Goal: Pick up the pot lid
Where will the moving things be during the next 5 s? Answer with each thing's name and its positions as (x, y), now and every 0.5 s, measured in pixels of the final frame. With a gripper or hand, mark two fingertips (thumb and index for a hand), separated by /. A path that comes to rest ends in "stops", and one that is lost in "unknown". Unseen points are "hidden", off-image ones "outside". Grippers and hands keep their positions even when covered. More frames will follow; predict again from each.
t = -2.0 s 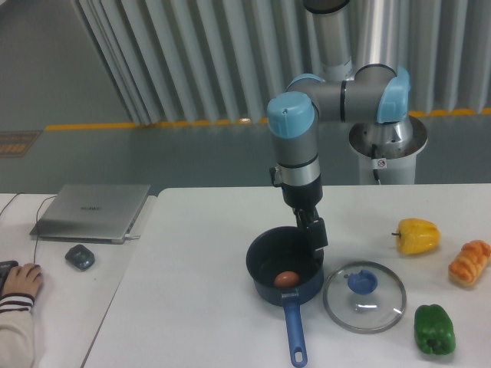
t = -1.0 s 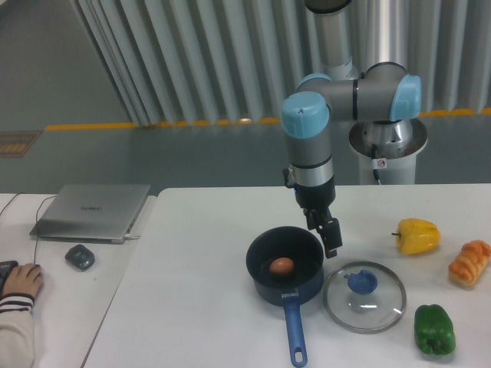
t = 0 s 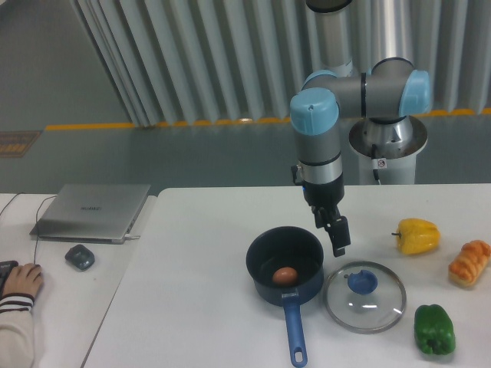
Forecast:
robot gripper: (340, 255)/(325, 232) (352, 260)/(338, 237) (365, 271)/(354, 246) (366, 283)/(358, 260) (367, 287)/(360, 265) (366, 289)/(359, 266) (366, 290)/(358, 267) (365, 292)/(358, 270) (365, 297)/(358, 274) stops

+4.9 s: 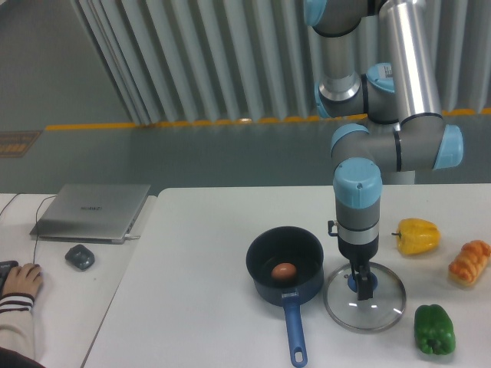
glass pot lid with blue knob: (364, 297) (364, 297) (364, 296) (365, 296) (365, 295) (365, 294) (365, 293) (364, 292) (362, 286) (361, 273) (360, 265)
robot gripper: (365, 299)/(358, 277) (366, 301)/(359, 279) (366, 300)/(360, 281) (366, 299)/(361, 282) (365, 298)/(361, 281) (365, 297)/(360, 281) (365, 296)/(360, 280) (363, 295)/(358, 279) (361, 289)/(357, 273) (358, 276)/(354, 260) (356, 268)/(353, 252)
human hand on the right: outside outside outside outside outside outside (295, 359)/(301, 357) (301, 349)/(311, 359) (301, 346)/(307, 354) (297, 343)/(293, 340) outside

